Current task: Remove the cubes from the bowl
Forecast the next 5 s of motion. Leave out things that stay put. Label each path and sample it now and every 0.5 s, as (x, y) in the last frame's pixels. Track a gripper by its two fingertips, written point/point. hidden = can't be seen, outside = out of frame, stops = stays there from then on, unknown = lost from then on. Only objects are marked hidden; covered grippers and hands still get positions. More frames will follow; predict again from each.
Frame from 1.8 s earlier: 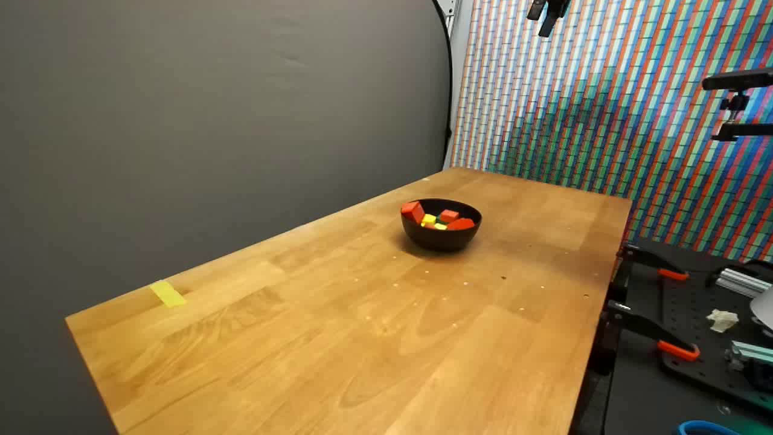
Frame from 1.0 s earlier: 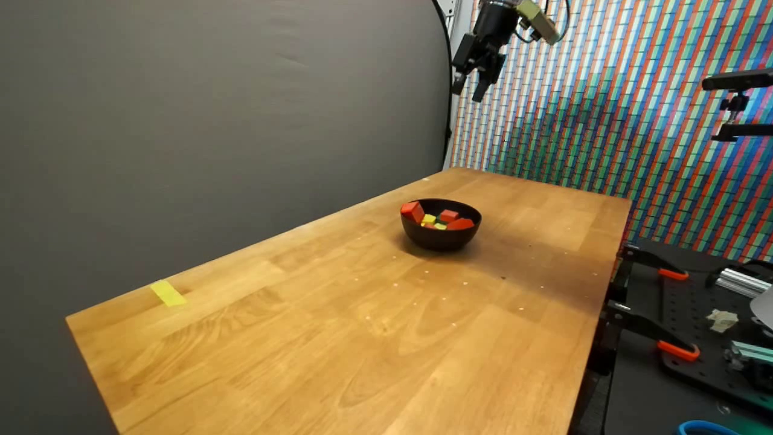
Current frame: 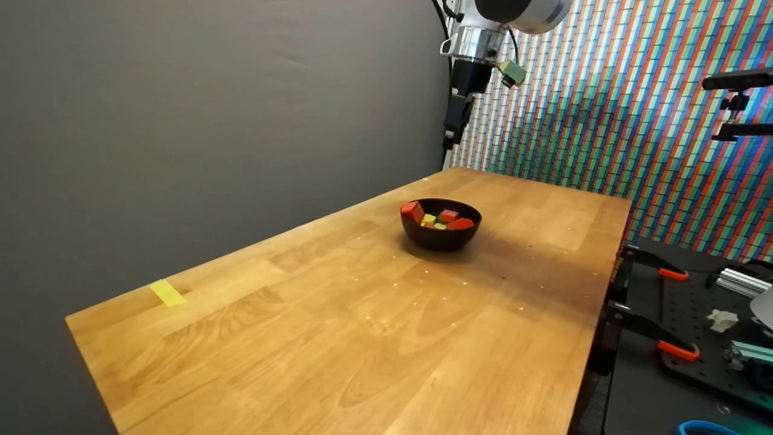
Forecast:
red cube: (413, 213) (413, 213) (413, 213) (413, 212) (413, 207) (413, 202) (393, 191) (373, 247) (359, 283) stops
gripper: (455, 144)/(448, 150) (447, 168)/(438, 175) (441, 190)/(434, 200) (426, 203)/(419, 214) (419, 212)/(414, 219) (418, 207)/(414, 211) (397, 177)/(395, 180) (380, 250)/(378, 256) (362, 268)/(355, 277) (371, 185)/(354, 192) (437, 167)/(428, 180)

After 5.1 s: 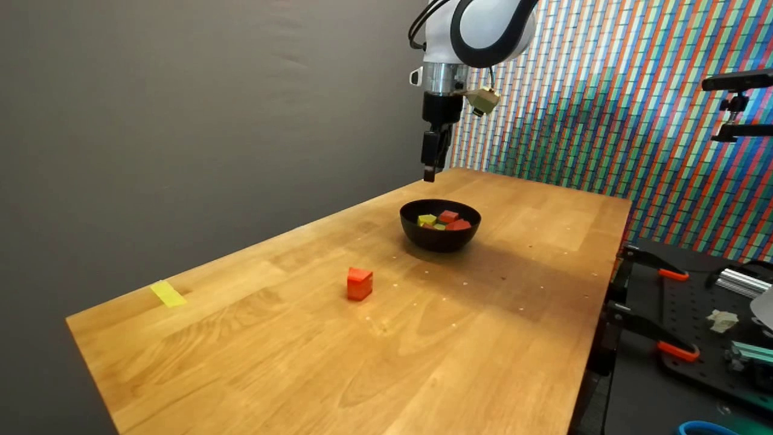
yellow pentagonal block: (428, 222) (428, 222) (428, 222) (427, 220) (426, 216) (400, 194) (361, 202) (355, 248) stops
gripper: (438, 168)/(429, 181) (438, 180)/(427, 193) (430, 206)/(417, 217) (433, 216)/(420, 226) (432, 217)/(425, 223) (405, 179)/(398, 184) (363, 202)/(358, 208) (360, 237)/(356, 247) (374, 171)/(368, 182) (437, 159)/(425, 165) (457, 175)/(441, 180)

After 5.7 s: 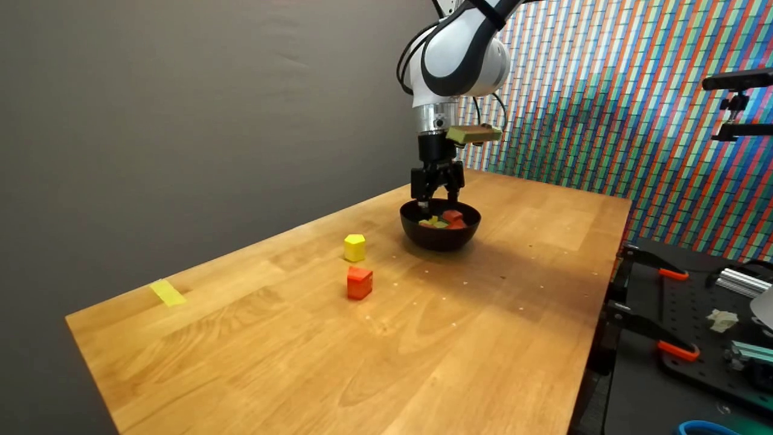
small flat red block: (453, 215) (453, 215) (453, 215) (453, 215) (453, 190) (491, 181) (516, 198) (517, 222) stops
gripper: (452, 210)/(429, 219) (461, 207)/(435, 220) (469, 210)/(442, 223) (460, 221)/(445, 228) (452, 205)/(443, 209) (500, 175)/(489, 177) (522, 211)/(511, 212) (510, 194)/(487, 198) (465, 153)/(443, 157) (439, 186)/(421, 189) (444, 200)/(433, 203)

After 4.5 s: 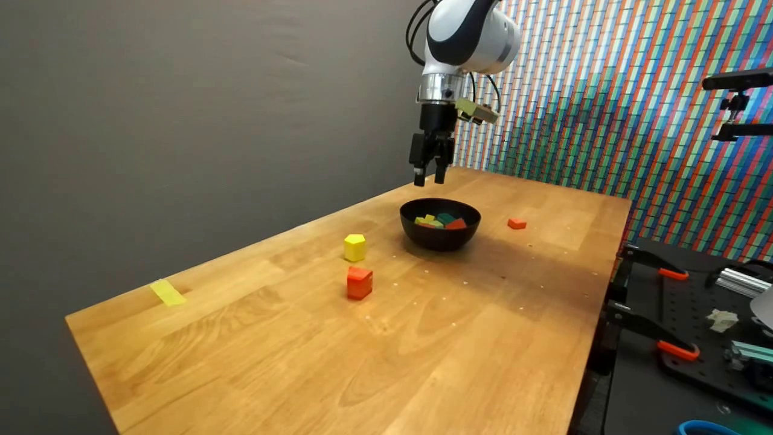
green block: (444, 222) (444, 222) (444, 222) (444, 222) (444, 222) (443, 219) (440, 175) (440, 172) (440, 185) (441, 197) (441, 198)
gripper: (439, 184)/(421, 187) (444, 199)/(432, 202) (455, 209)/(438, 213) (451, 222)/(437, 225) (453, 219)/(434, 222) (448, 219)/(440, 222) (441, 182)/(432, 184) (467, 141)/(458, 143) (470, 178)/(460, 180) (467, 170)/(444, 175) (439, 162)/(416, 165)

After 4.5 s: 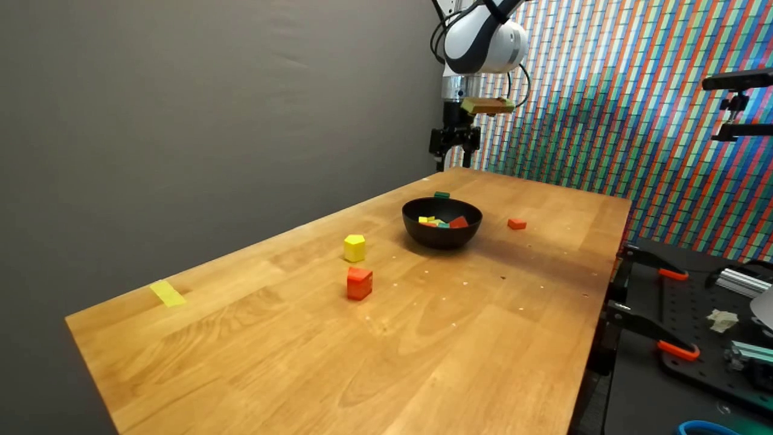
gripper: (466, 168)/(442, 172) (437, 164)/(414, 167) (427, 200)/(409, 205) (430, 215)/(414, 220) (434, 223)/(417, 229) (427, 229)/(423, 231) (423, 204)/(422, 204) (445, 190)/(433, 195) (457, 208)/(437, 218) (457, 222)/(437, 234) (445, 225)/(429, 237)

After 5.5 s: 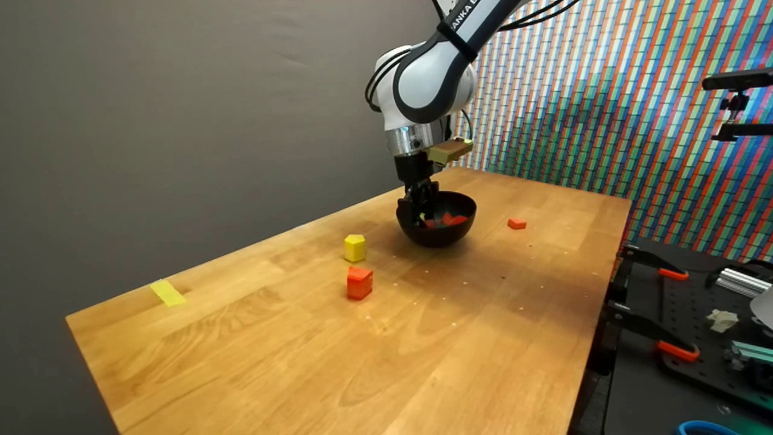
red cube: (429, 228) hidden hidden hidden hidden hidden (421, 218) (418, 202) (433, 213) (473, 257) (487, 304)
gripper: (431, 231)/(425, 237) (422, 218)/(421, 219) (417, 192)/(411, 195) (432, 215)/(413, 224) (431, 225)/(414, 229) (432, 231)/(416, 235) (423, 215)/(414, 217) (419, 195)/(411, 196) (424, 199)/(418, 201) (471, 250)/(469, 255) (484, 256)/(480, 271)

